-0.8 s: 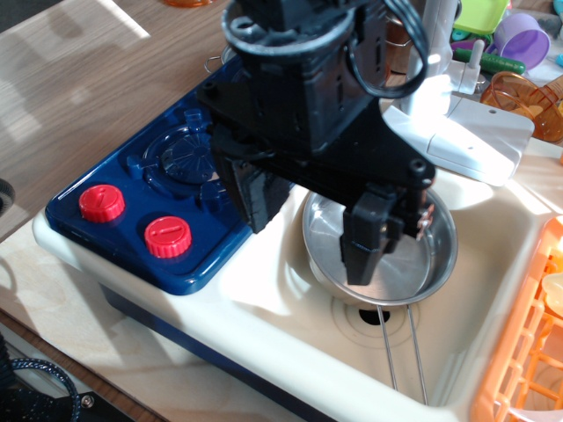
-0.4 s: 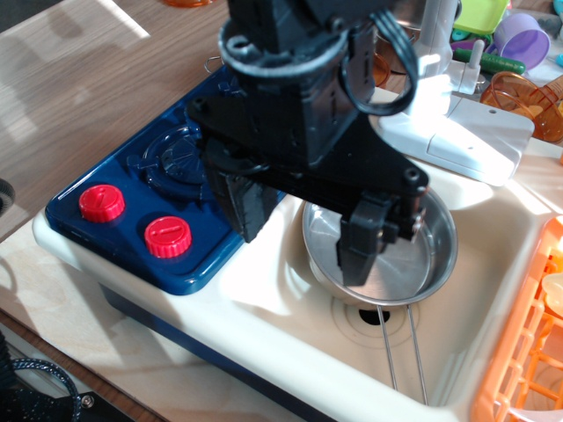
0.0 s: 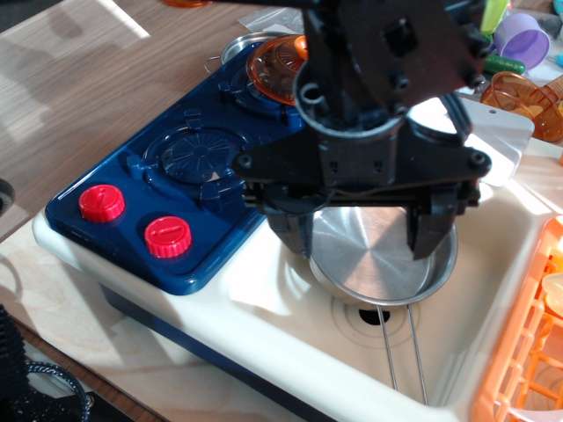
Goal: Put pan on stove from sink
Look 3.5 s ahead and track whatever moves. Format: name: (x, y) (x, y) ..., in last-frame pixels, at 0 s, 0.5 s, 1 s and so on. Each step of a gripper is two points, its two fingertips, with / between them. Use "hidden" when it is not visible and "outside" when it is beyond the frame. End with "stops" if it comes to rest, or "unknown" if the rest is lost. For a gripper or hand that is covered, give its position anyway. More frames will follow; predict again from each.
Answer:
steel pan with wire handle: (381, 243) (381, 243) (381, 243) (382, 242) (386, 240) (389, 177) (321, 156) (252, 134)
black robot gripper: (307, 257)/(417, 258) (307, 272)/(401, 250) (305, 295)/(387, 268) (321, 301)/(362, 286) (328, 295)/(344, 288) (308, 221)/(325, 216) (232, 187)/(250, 187) (156, 153)/(175, 158)

